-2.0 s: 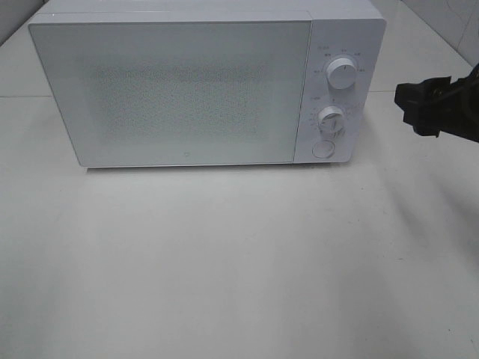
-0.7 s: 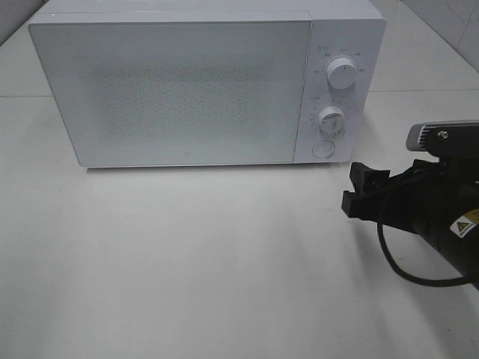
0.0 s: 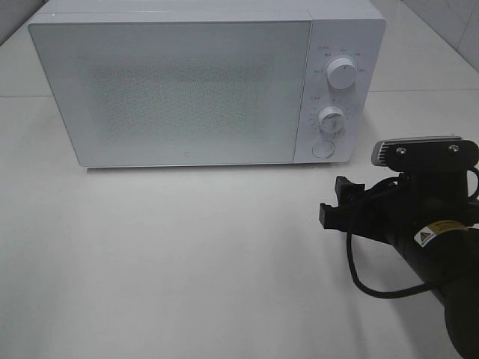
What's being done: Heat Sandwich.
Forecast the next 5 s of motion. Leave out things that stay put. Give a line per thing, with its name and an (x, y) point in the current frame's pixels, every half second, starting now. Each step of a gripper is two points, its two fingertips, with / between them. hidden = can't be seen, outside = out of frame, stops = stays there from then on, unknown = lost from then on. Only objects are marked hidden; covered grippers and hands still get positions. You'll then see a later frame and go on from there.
white microwave door: (178, 93) (178, 93) (178, 93) (178, 93) (178, 93) (178, 93) (178, 93) (178, 93) (178, 93) (172, 109) (157, 132)
black robot gripper: (336, 184)/(342, 177) (349, 167)/(358, 159) (362, 172)/(366, 164) (365, 183)/(365, 176) (357, 176)/(357, 169) (342, 167)/(342, 160) (328, 160)/(328, 154) (322, 154)/(322, 148) (322, 153)/(322, 147) stops

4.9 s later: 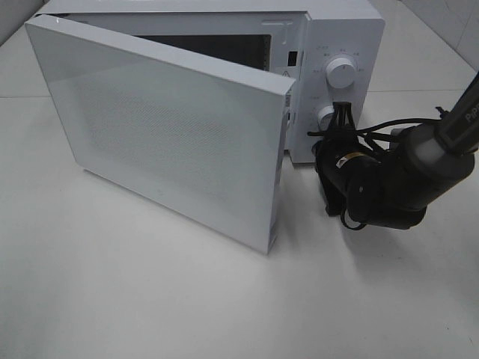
white microwave door: (166, 126) (121, 157) (116, 160) (112, 163) stops
black robot gripper: (320, 151)/(320, 145) (320, 151)/(320, 145) (323, 150)/(323, 144) (326, 150)/(326, 143) (334, 172)/(333, 166) (335, 183)/(331, 177) (332, 198)/(325, 193) (335, 200)/(328, 192) (342, 199)/(334, 189) (356, 206)/(347, 198) (365, 230)/(357, 223)

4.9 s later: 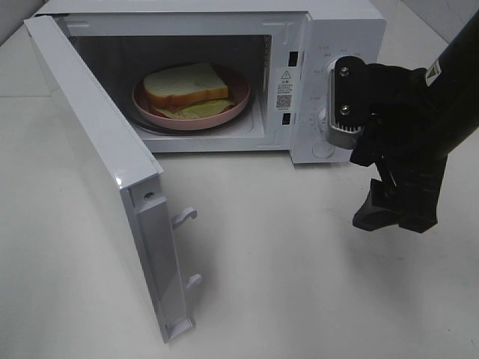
pink plate: (192, 98) (192, 98) (192, 98) (192, 98) (192, 98) (192, 98) (192, 98) (192, 98) (197, 97) (202, 97) (195, 101)
sandwich: (188, 91) (188, 91) (188, 91) (188, 91) (188, 91) (188, 91) (188, 91) (188, 91) (194, 91) (199, 91) (196, 95)
black robot gripper: (362, 230)/(353, 223) (377, 230)/(373, 224) (346, 207)/(342, 202) (313, 186)/(310, 181) (277, 171)/(275, 164) (242, 156)/(240, 147) (217, 145)/(217, 133) (211, 139)/(211, 123) (213, 134)/(213, 121) (217, 131)/(216, 121) (216, 133)/(215, 125)

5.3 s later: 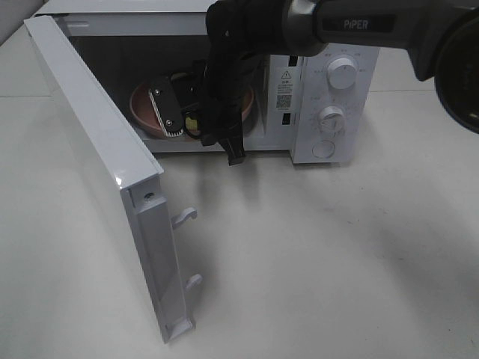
pink plate: (192, 104) (192, 107) (199, 115) (207, 116) (232, 122) (267, 130) (304, 146) (347, 170) (406, 175) (467, 174) (478, 162)
sandwich: (194, 98) (195, 101) (201, 108) (209, 108) (233, 113) (269, 120) (306, 136) (350, 159) (408, 165) (467, 162) hidden
black robot gripper: (216, 135)/(214, 127) (223, 137)/(222, 129) (235, 147)/(234, 139) (255, 146)/(253, 138) (291, 150)/(290, 142) (334, 156)/(332, 147) (378, 177)/(377, 167) (431, 202)/(430, 192) (472, 209)/(472, 198) outside outside

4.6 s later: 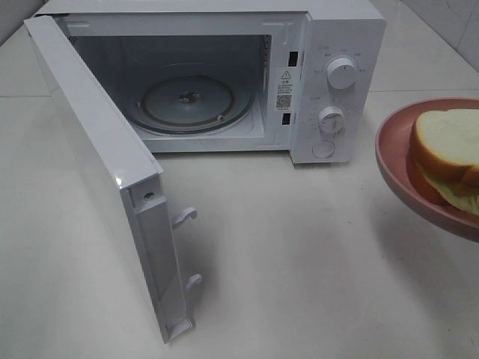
pink plate: (478, 174) (478, 159) (478, 167) (478, 183) (478, 187) (478, 196) (478, 207) (478, 215) stops
sandwich: (478, 162) hidden hidden hidden hidden hidden hidden (478, 206) stops
black robot gripper: outside (478, 207)/(478, 197) (478, 213)/(478, 204) (465, 215)/(470, 207) (461, 204)/(467, 197) (458, 214)/(464, 208) (452, 227)/(459, 220) (448, 236)/(455, 230) (443, 238)/(459, 227) (437, 238)/(464, 222) (447, 231)/(472, 215)

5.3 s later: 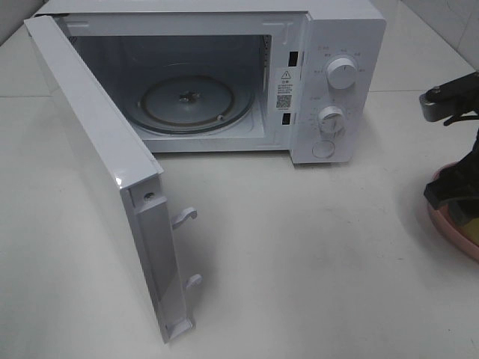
black robot gripper: (459, 225)/(478, 209) (478, 207)/(478, 193) outside outside outside outside outside outside outside outside outside

